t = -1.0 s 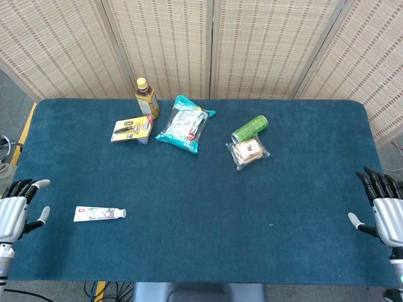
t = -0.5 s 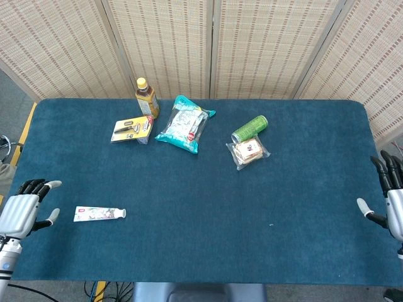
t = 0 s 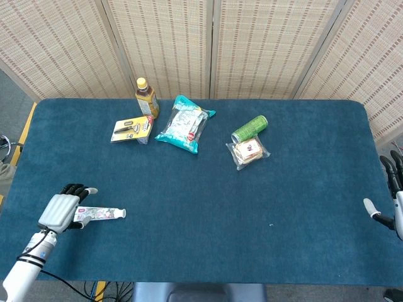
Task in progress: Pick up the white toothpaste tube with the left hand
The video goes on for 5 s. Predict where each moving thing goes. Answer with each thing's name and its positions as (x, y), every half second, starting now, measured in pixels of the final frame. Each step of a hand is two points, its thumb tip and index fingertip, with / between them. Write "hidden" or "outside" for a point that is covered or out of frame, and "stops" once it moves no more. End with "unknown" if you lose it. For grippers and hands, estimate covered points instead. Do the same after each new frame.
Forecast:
white toothpaste tube: (99, 214) (99, 214) (99, 214) (99, 215) (100, 214) (111, 207) (132, 199) (142, 192) (148, 190) (153, 191) (155, 192)
left robot hand: (89, 218)/(96, 191) (101, 225)/(108, 200) (102, 223)/(107, 204) (103, 222)/(106, 208) (104, 218)/(105, 209) (112, 211)/(114, 202) (135, 202)/(136, 193) (146, 194)/(147, 185) (154, 192)/(154, 183) (158, 194)/(159, 185) (160, 194)/(161, 184)
right robot hand: (365, 200)/(382, 157) (370, 203)/(387, 160) (372, 204)/(390, 162) (373, 204)/(391, 162) (366, 204)/(382, 161) (334, 202)/(337, 162) (280, 201)/(266, 172) (240, 209)/(223, 188) (215, 210)/(196, 193) (204, 206)/(186, 191) (196, 206)/(180, 192)

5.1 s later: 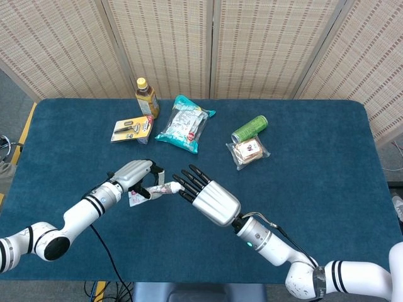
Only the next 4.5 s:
white toothpaste tube: (155, 192) (153, 192) (152, 193) (151, 194) (152, 192) (151, 191) (151, 190) (151, 191) (148, 197) (144, 198)
left robot hand: (161, 194)/(161, 184) (160, 194)/(160, 184) (159, 194)/(159, 185) (159, 196)/(160, 186) (159, 194)/(159, 184) (158, 193)/(158, 183) (158, 192)/(157, 182) (158, 193)/(157, 184) (153, 200)/(153, 190) (147, 200)/(148, 192)
right robot hand: (195, 206)/(179, 192) (195, 203)/(180, 190) (196, 202)/(181, 188) (196, 201)/(181, 188) (198, 201)/(183, 187) (201, 201)/(186, 186) (202, 200)/(188, 186) (202, 201)/(188, 186) (225, 192)/(209, 173) (258, 183)/(244, 161)

